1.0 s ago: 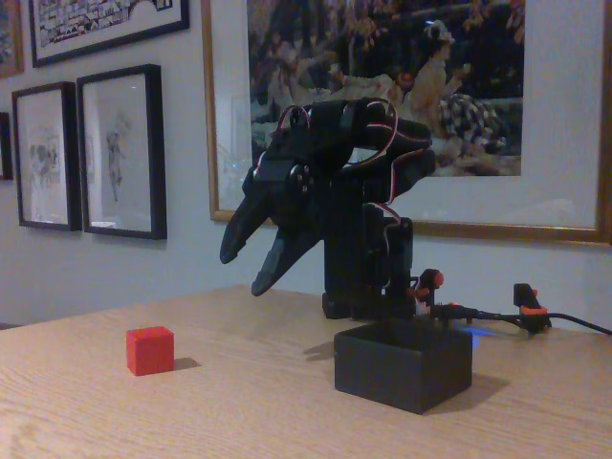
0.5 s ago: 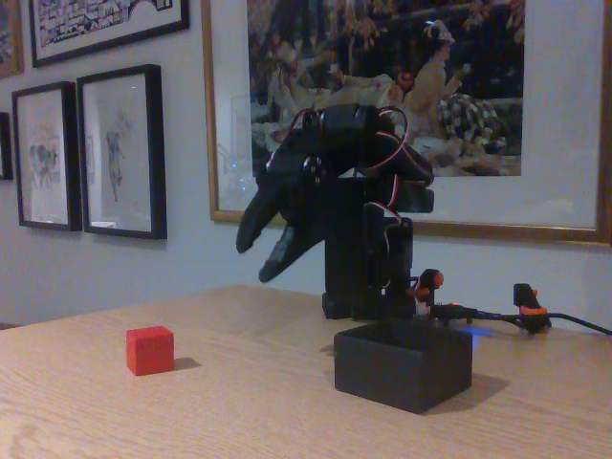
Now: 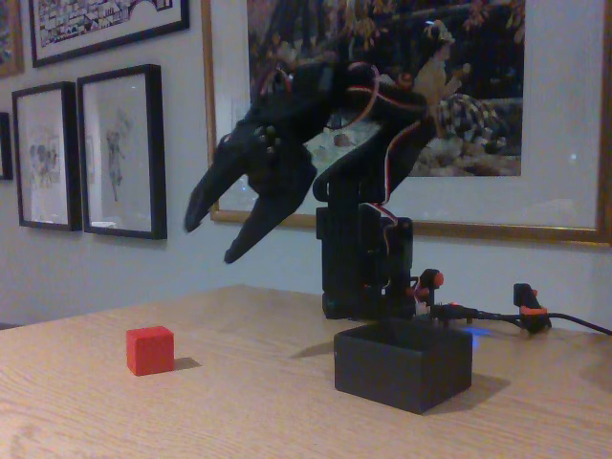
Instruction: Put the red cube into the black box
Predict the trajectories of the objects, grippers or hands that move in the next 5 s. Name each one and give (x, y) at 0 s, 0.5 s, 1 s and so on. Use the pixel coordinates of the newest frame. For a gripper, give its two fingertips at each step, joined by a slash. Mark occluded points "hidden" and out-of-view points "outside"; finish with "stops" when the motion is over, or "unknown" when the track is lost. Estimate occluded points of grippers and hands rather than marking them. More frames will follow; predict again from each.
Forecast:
red cube: (150, 350) (150, 350) (150, 350) (150, 350) (154, 350) (165, 327) (182, 273) (295, 227) (396, 230) (403, 270) (407, 296)
black robot gripper: (188, 230)/(228, 262) (144, 269)/(201, 294) (122, 301)/(185, 320) (119, 316)/(182, 332) (127, 341)/(185, 350) (140, 330)/(189, 336) (160, 276)/(201, 288) (291, 231)/(304, 244) (411, 236)/(397, 248) (416, 275)/(403, 285) (422, 306)/(407, 311)

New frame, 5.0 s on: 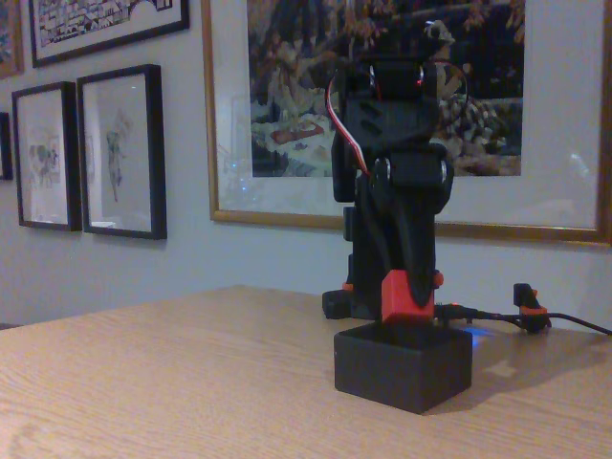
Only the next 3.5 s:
red cube: (407, 296) (402, 319) (374, 351) stops
black robot gripper: (422, 306)/(407, 311) (419, 302)/(404, 315) (380, 267)/(374, 299) (244, 226)/(267, 261) (236, 269)/(262, 294) (239, 277)/(265, 300) stops

